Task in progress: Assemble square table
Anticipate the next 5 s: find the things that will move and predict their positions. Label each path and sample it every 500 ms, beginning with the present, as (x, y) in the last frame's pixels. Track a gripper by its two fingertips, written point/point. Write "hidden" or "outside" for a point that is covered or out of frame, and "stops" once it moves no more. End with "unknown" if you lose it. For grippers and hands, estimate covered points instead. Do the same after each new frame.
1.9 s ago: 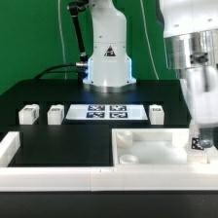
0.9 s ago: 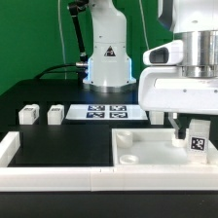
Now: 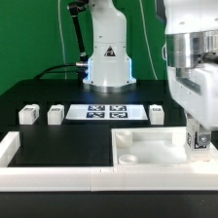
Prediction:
white table leg: (198, 142) (194, 143) (192, 143) stops
white square tabletop: (159, 150) (156, 148) (154, 150) stops
gripper: (197, 135)/(202, 142) (199, 137)/(196, 143) (202, 129)/(196, 141) (207, 107)/(202, 119) (214, 95)/(215, 105) (197, 95)/(216, 104) (187, 100)/(216, 105) (167, 105)/(199, 107) (160, 110)/(191, 109) (151, 112)/(180, 112) (140, 107)/(168, 108)

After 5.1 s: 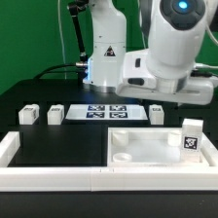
white table leg: (156, 114) (156, 114) (156, 114) (156, 114) (154, 112) (146, 103) (138, 93) (136, 93) (137, 100) (140, 108) (129, 119)
gripper: (142, 105)/(170, 107) (145, 106)/(173, 110) (147, 112)/(173, 117) (149, 113)/(169, 117) (152, 114)/(163, 116) (138, 100)/(150, 103) (126, 87)/(140, 89) (130, 94)/(146, 95) (126, 92)/(144, 94) (133, 97)/(152, 98) (118, 111)/(136, 113)

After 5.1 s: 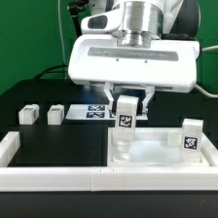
white table leg: (126, 122) (129, 130) (128, 131) (124, 135) (124, 136) (124, 136) (123, 137) (121, 137) (121, 137) (120, 137) (124, 138)
gripper: (119, 113)/(137, 114) (122, 119)/(140, 121) (120, 120)/(139, 122) (116, 125)/(133, 128) (108, 125)/(140, 129) (104, 124)/(144, 130) (92, 111)/(132, 113) (102, 113)/(142, 114) (98, 127)/(138, 129) (110, 127)/(127, 130) (115, 128)/(126, 133)

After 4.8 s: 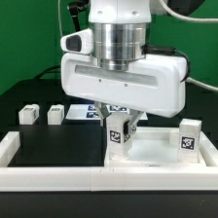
white table leg: (189, 143) (198, 143) stops
white square tabletop: (154, 149) (159, 150) stops
white table leg: (120, 138) (128, 139) (131, 140) (131, 140) (131, 140) (131, 140) (127, 140) (129, 141) stops
gripper: (110, 128)/(125, 132) (124, 129)/(130, 135) (127, 128)/(133, 137) (117, 128)/(144, 138) (111, 132)/(151, 137) (123, 134)/(140, 137) (124, 133)/(131, 138) (123, 131)/(137, 139) (112, 133)/(146, 138) (110, 134)/(152, 136) (119, 134)/(136, 136)

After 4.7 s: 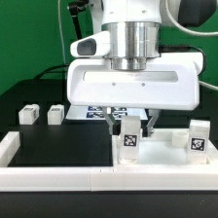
white table leg: (130, 141) (131, 141) (130, 141) (127, 141) (126, 141) (122, 140) (124, 140) (130, 142) stops
gripper: (118, 134)/(144, 136) (120, 133)/(132, 137) (128, 130)/(129, 136) (108, 132)/(134, 139) (103, 133)/(142, 136) (112, 135)/(131, 137) (118, 135)/(129, 139) (133, 138)/(129, 144) (130, 135)/(144, 144) (114, 135)/(147, 139) (118, 135)/(142, 137)

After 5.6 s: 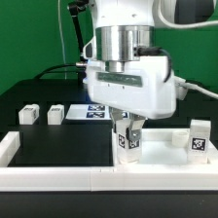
gripper: (123, 134)/(131, 138) (131, 132)/(131, 140) (121, 133)/(148, 138) (109, 134)/(147, 135) (116, 135)/(136, 137) (121, 134)/(129, 137) (128, 133)/(124, 140) (129, 131)/(148, 139) (114, 136)/(152, 139) (119, 137)/(139, 139) (121, 134)/(131, 139)

